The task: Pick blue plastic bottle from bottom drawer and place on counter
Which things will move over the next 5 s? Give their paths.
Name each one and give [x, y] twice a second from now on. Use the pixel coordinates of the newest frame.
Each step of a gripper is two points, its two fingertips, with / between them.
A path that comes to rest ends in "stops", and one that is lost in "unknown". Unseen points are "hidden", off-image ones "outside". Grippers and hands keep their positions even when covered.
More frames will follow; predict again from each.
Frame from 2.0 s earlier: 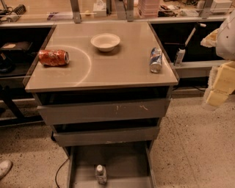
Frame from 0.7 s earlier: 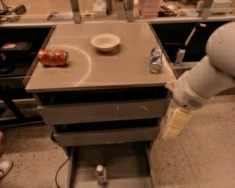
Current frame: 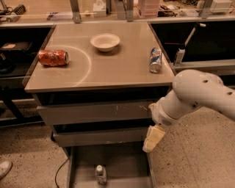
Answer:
robot gripper: [146, 151]/[149, 106] [142, 157]/[146, 113] [139, 162]/[143, 119] [133, 171]/[137, 132] [130, 175]/[134, 139] [125, 179]/[129, 143] [114, 183]/[116, 148] [112, 184]/[115, 149] [106, 185]/[112, 151] [102, 187]/[107, 156] [100, 187]/[103, 160]

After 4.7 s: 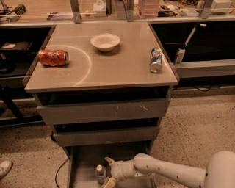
robot gripper: [101, 187]/[105, 158] [99, 187]/[102, 160] [98, 187]/[102, 158] [97, 187]/[102, 154] [97, 187]/[101, 155] [96, 187]/[100, 157] [94, 186]/[98, 160] [93, 183]/[96, 163] [92, 179]/[94, 167] [93, 178]/[96, 166] [94, 177]/[97, 165]

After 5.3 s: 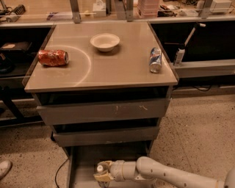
clear plastic bottle with white cap: [103, 177] [103, 171] [99, 167] [94, 160] [92, 155] [90, 147] [86, 133] [86, 129] [88, 122] [92, 104] [95, 83]
robot gripper: [94, 176]/[98, 164] [94, 171]/[98, 159] [89, 166]/[94, 154] [84, 160]/[88, 147] [81, 155]/[86, 141] [77, 147]/[82, 132] [70, 135]/[76, 117] [69, 131]/[75, 113] [70, 123]/[77, 106] [74, 103]/[82, 85] [77, 81]/[87, 60]

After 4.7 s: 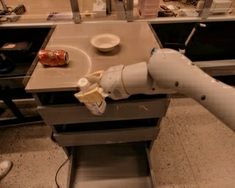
clear plastic bottle with white cap: [93, 97] [95, 75] [95, 68] [100, 55] [102, 50] stops
robot gripper: [75, 96]/[84, 78] [79, 74]/[89, 51] [78, 66]/[90, 43] [85, 51]/[95, 32] [88, 45]/[97, 28] [90, 43]/[99, 29] [91, 41]/[100, 28] [92, 41]/[101, 28] [94, 41]/[102, 29] stops

